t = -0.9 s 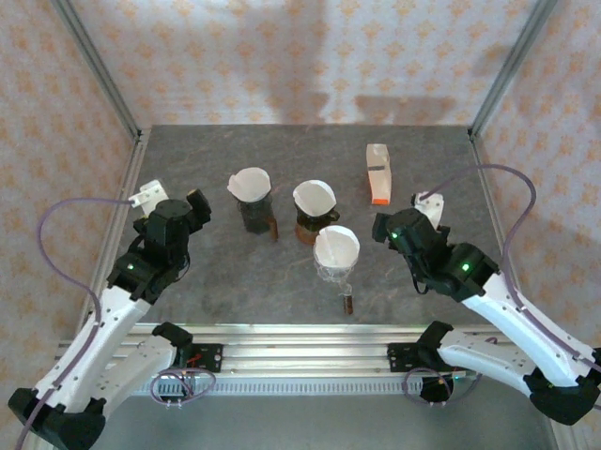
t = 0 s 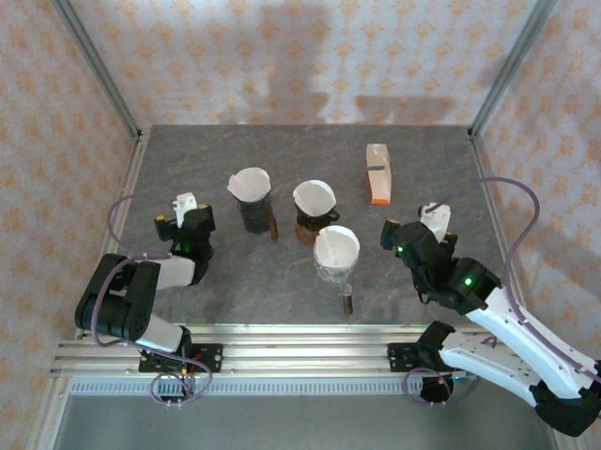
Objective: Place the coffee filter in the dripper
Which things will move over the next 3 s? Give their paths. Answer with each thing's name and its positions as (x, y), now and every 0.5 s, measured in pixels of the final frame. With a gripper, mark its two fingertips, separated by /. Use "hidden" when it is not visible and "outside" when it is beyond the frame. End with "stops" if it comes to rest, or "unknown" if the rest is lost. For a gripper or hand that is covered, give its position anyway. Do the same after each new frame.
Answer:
robot's right gripper: (396, 223)/(435, 232) (397, 218)/(435, 228) (413, 207)/(449, 218) (420, 211)/(451, 223) (414, 204)/(445, 215) stops

